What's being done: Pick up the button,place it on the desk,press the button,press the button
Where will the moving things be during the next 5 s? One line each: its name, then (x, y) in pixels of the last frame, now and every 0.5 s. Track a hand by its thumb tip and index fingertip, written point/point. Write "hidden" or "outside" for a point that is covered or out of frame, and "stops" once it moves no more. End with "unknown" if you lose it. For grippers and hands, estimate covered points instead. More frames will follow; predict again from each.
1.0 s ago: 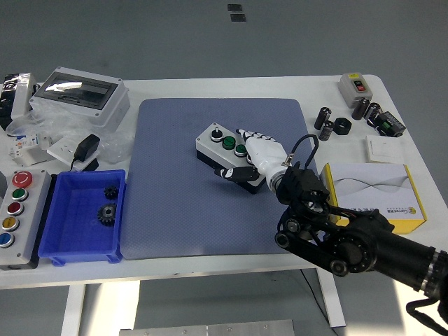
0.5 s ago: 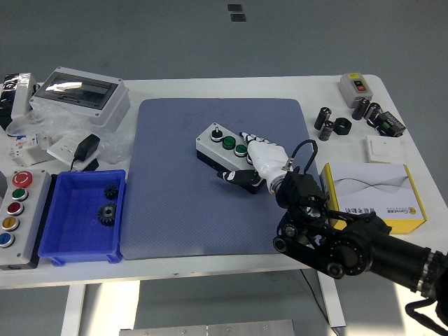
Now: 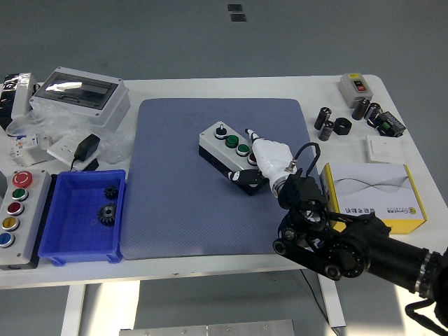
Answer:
gray four-button control box: (233, 158) (231, 157) (220, 154) (209, 189) (214, 188) (219, 186) (226, 187) stops
white and black robot hand: (228, 174)/(246, 130) (224, 168)/(242, 129) (215, 164)/(229, 131) (212, 204)/(209, 165) (216, 202)/(211, 165) (220, 198)/(215, 159) (226, 194)/(217, 149) (245, 179)/(231, 137) (266, 170)/(259, 128) (259, 188)/(253, 175) (264, 187)/(253, 175)

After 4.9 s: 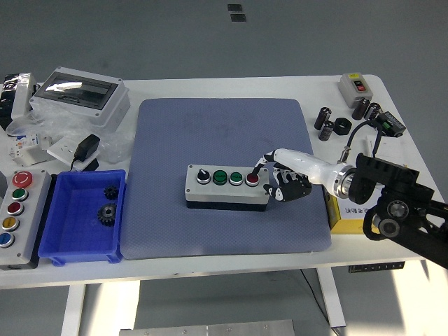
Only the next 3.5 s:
white and black robot hand: (264, 186)/(253, 174) (265, 190)/(255, 178) (263, 186)/(254, 176) (262, 169)/(252, 159) (288, 109)/(284, 93) (368, 66)/(382, 47) (374, 67)/(395, 43) (374, 67)/(393, 45)

